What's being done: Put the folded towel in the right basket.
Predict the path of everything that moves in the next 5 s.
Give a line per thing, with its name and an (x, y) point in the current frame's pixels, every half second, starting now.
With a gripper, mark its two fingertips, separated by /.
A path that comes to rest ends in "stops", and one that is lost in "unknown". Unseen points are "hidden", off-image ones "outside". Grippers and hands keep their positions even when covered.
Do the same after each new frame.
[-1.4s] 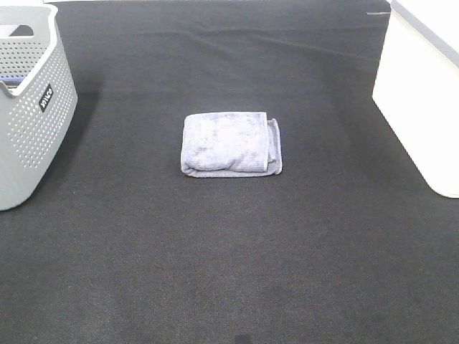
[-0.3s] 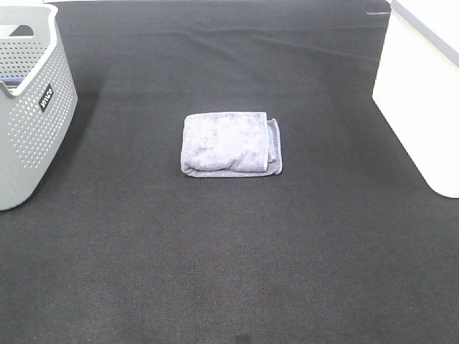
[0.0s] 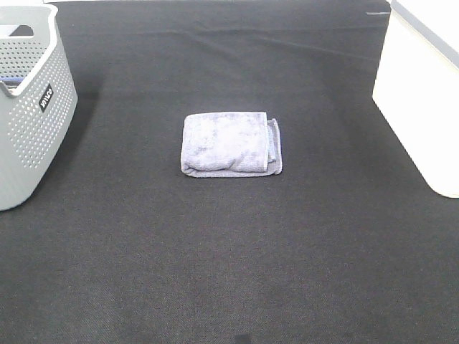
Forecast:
black robot gripper: outside outside outside outside outside outside outside outside outside (285, 62)/(328, 67) (271, 100)/(310, 108)

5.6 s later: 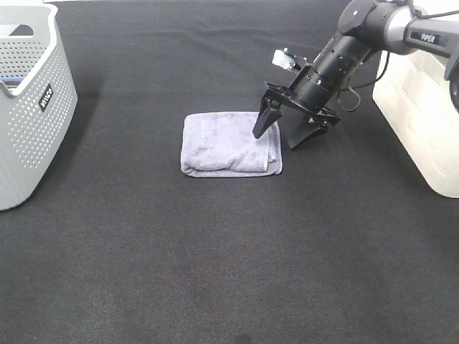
folded lavender towel: (231, 144) (230, 144) (230, 143) (260, 102) (331, 49) (414, 15) (449, 21) hidden hidden hidden hidden
black robot gripper: (256, 137)/(291, 147) (247, 141)/(275, 151) (254, 147)/(263, 147) (277, 86)/(282, 87) outside outside outside outside outside outside outside

